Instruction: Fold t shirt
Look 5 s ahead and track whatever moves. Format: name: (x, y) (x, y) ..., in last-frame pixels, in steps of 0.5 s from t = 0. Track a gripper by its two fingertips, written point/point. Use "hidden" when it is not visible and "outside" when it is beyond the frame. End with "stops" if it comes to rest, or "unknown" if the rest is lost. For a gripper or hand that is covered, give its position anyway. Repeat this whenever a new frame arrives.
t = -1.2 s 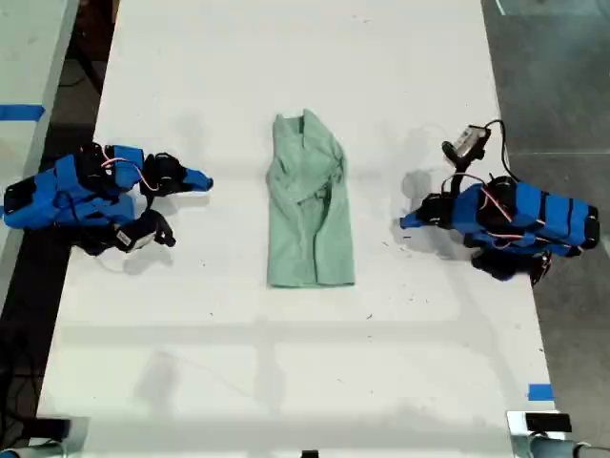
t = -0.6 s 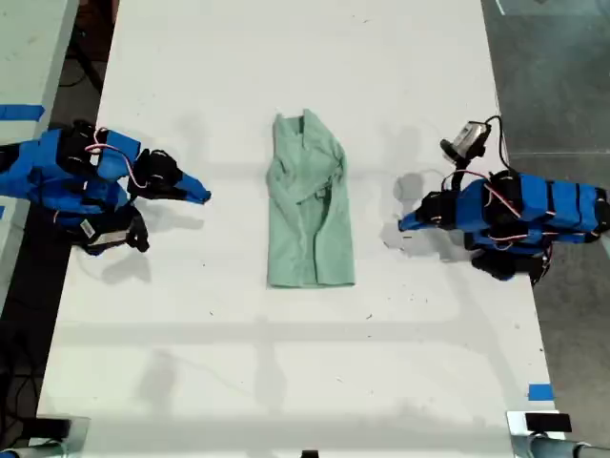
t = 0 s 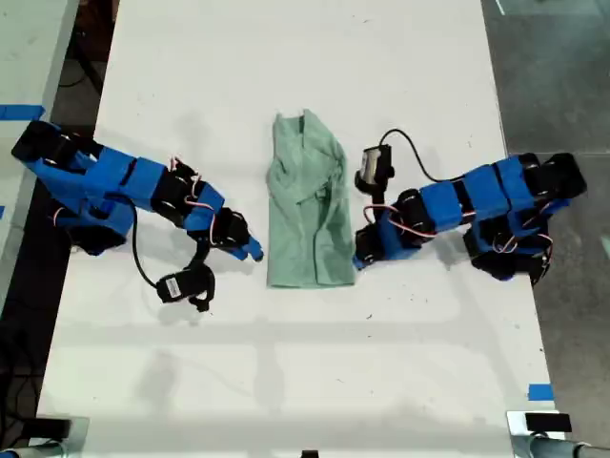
green t-shirt: (309, 204) (309, 204) (309, 204) (309, 204) (308, 204) (305, 198) (306, 180) (310, 169) (307, 168) stops
robot's left gripper: (252, 259)/(258, 259) (278, 286)/(292, 290) (267, 283)/(281, 285) (274, 283)/(278, 283) (274, 282)/(275, 282) (263, 275)/(263, 275) (275, 188)/(276, 188) (286, 151)/(287, 151) (280, 154)/(292, 150) (249, 108)/(250, 107) (219, 191)/(219, 191)
robot's right gripper: (360, 264)/(359, 264) (356, 275)/(338, 277) (361, 275)/(343, 278) (362, 278)/(343, 281) (350, 282)/(345, 282) (338, 277)/(336, 277) (332, 193)/(330, 193) (346, 155)/(345, 154) (357, 170)/(336, 169) (371, 149)/(351, 145) (416, 206)/(414, 205)

